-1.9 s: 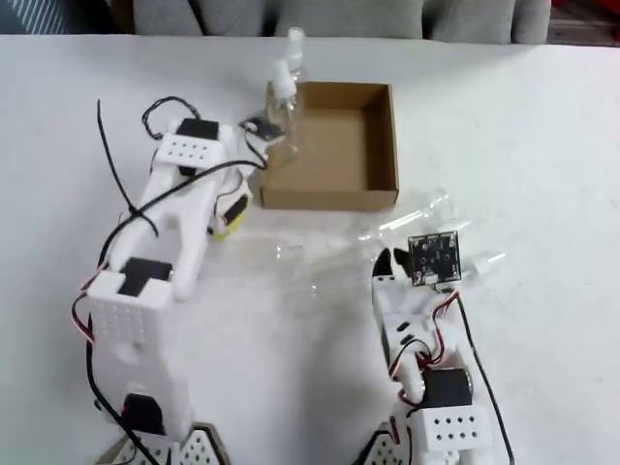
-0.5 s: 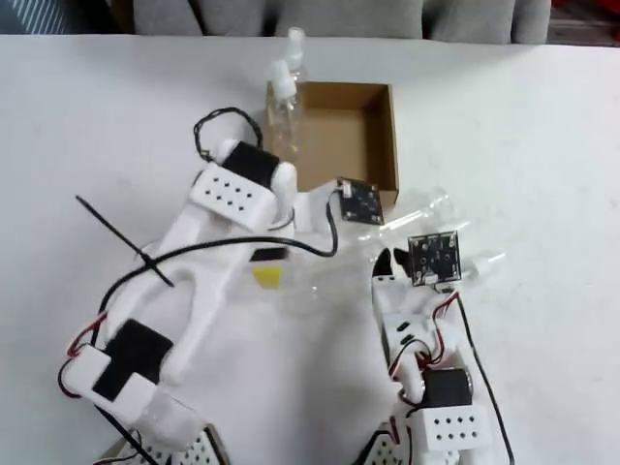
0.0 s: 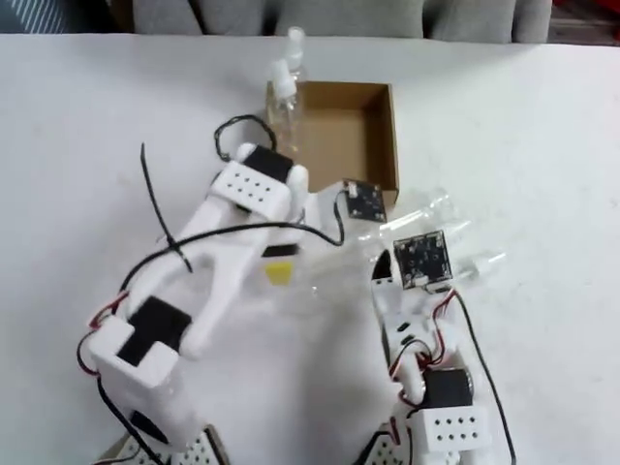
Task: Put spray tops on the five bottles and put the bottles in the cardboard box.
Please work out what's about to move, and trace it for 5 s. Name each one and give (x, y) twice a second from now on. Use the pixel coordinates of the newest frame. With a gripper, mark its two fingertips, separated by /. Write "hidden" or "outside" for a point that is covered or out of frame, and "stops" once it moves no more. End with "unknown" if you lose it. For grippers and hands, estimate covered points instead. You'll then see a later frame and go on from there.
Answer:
clear plastic bottle: (252, 255) (252, 255) (252, 255) (251, 256) (245, 254) (233, 248) (223, 248) (224, 260) (224, 262) (222, 260) (236, 251)
left gripper: (280, 285)/(273, 247) (272, 283)/(266, 247) (269, 294)/(263, 248) (263, 309)/(258, 248) (260, 294)/(249, 245) (258, 260)/(231, 236) (260, 240)/(222, 224) (271, 270)/(225, 232) (261, 279)/(223, 237) (253, 274)/(218, 242) (263, 249)/(228, 233)

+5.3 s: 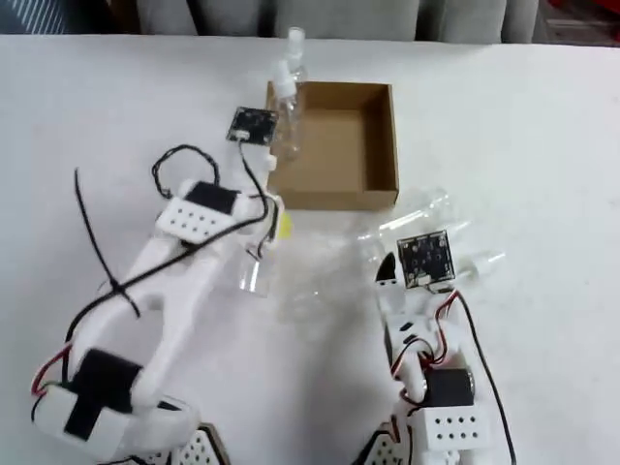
clear plastic bottle: (260, 241) (248, 245) (238, 240) (225, 228) (226, 228) (226, 229) (227, 232) (227, 232) (227, 232) (224, 225) (211, 195)
white spray top: (471, 269) hidden hidden (471, 269) (471, 269) (471, 269) (471, 269) (471, 269) (473, 264) (479, 224) (477, 152)
left gripper: (288, 227)/(245, 222) (274, 237)/(231, 235) (264, 232)/(221, 231) (251, 219)/(206, 221) (252, 221)/(207, 220) (252, 223)/(207, 221) (255, 227)/(210, 224) (255, 227)/(210, 224) (255, 227)/(210, 224) (253, 216)/(207, 214) (246, 173)/(191, 172)
right gripper: (391, 252)/(400, 252) (434, 251)/(444, 253) (460, 260)/(468, 263) (480, 250)/(491, 256) (476, 240)/(501, 264) (472, 244)/(497, 270) (469, 248)/(492, 275) (466, 253)/(487, 277) (469, 253)/(482, 269) (472, 213)/(491, 225) (463, 142)/(494, 150)

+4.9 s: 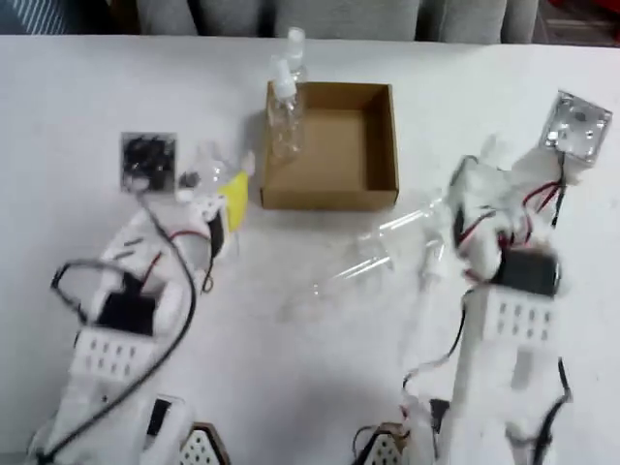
clear plastic bottle: (214, 194) (200, 199) (268, 245) (294, 264) stops
white spray top: (482, 169) (453, 85) (402, 83) (365, 96) (338, 118) (317, 142) (303, 180) (293, 214) stops
left gripper: (245, 172)/(194, 172) (252, 177)/(182, 171) (312, 235)/(260, 217) (334, 258)/(289, 235) (329, 258)/(286, 234) stops
right gripper: (471, 158)/(497, 170) (431, 79)/(480, 74) (377, 80)/(431, 71) (342, 93)/(391, 83) (318, 114)/(359, 104) (301, 139)/(335, 129) (288, 182)/(318, 169) (278, 221)/(307, 205) (282, 232)/(315, 212) (305, 223)/(323, 211) (295, 155)/(306, 152)

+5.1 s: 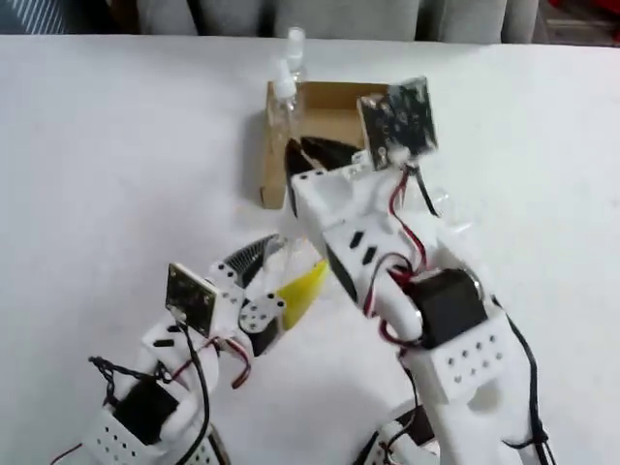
clear plastic bottle: (293, 265) (293, 265) (293, 265) (259, 245) (242, 231) (260, 205) (279, 213) (271, 224) (267, 221) (263, 198) (265, 164)
white spray top: (294, 218) (294, 220) (294, 222) (259, 199) (232, 186) (253, 150) (277, 157) (262, 172) (250, 177) (248, 157) (253, 124)
left gripper: (327, 260)/(285, 235) (328, 261)/(285, 235) (328, 260)/(285, 235) (300, 228)/(247, 210) (285, 205)/(224, 201) (303, 180)/(242, 175) (324, 194)/(263, 185) (316, 206)/(254, 196) (311, 202)/(248, 193) (304, 177)/(244, 169) (303, 141)/(247, 133)
right gripper: (292, 139)/(301, 138) (294, 180)/(305, 179) (299, 170)/(309, 168) (338, 240)/(348, 237) (288, 291)/(296, 286) (254, 304)/(260, 296) (256, 296)/(268, 281) (266, 296)/(278, 278) (281, 281)/(289, 269) (316, 263)/(323, 260) (368, 252)/(376, 252)

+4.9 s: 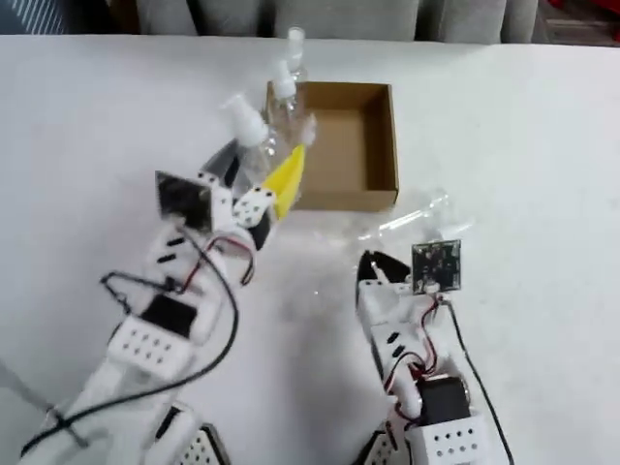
clear plastic bottle: (263, 169) (270, 146) (275, 146) (279, 152) (282, 156) (283, 160) (285, 164) stops
white spray top: (251, 129) (261, 106) (267, 108) (273, 116) (276, 122) (277, 128) (281, 136) stops
left gripper: (302, 145)/(245, 137) (304, 124)/(255, 118) (306, 128)/(260, 120) (309, 138)/(264, 128) (312, 147)/(266, 134) (316, 152)/(266, 136) (345, 172)/(266, 138) (343, 186)/(266, 151) (335, 203)/(257, 173) (305, 226)/(226, 204) (274, 248)/(194, 240)
right gripper: (366, 252)/(374, 251) (375, 254)/(383, 255) (377, 255)/(385, 256) (377, 255)/(385, 256) (377, 255)/(385, 256) (377, 256)/(385, 257) (377, 256)/(386, 257) (377, 256)/(386, 257) (377, 256)/(386, 257) (377, 259)/(386, 259) (388, 267)/(411, 255)

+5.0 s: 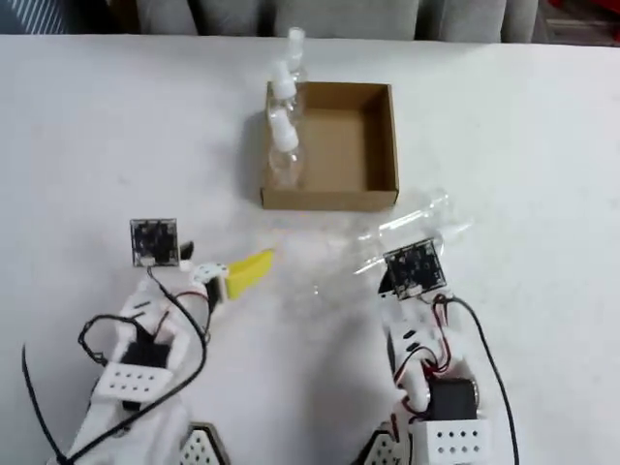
white spray top: (428, 277) hidden (428, 277) (428, 277) (428, 277) (428, 276) (429, 271) (424, 267) (353, 272) (281, 278) (229, 282)
left gripper: (272, 250)/(192, 242) (250, 266)/(189, 260) (217, 271)/(190, 266) (207, 272)/(195, 268) (210, 273)/(198, 268) (211, 273)/(199, 268) (211, 273)/(199, 268) (211, 273)/(198, 268) (206, 271)/(193, 267) (200, 270)/(189, 266) (197, 268)/(185, 265)
right gripper: (389, 268)/(414, 255) (410, 268)/(450, 250) (424, 246)/(464, 242) (425, 239)/(461, 242) (423, 252)/(454, 256) (422, 262)/(447, 266) (421, 256)/(444, 259) (416, 250)/(438, 252) (358, 250)/(381, 247) (299, 250)/(324, 242) (257, 250)/(282, 238)

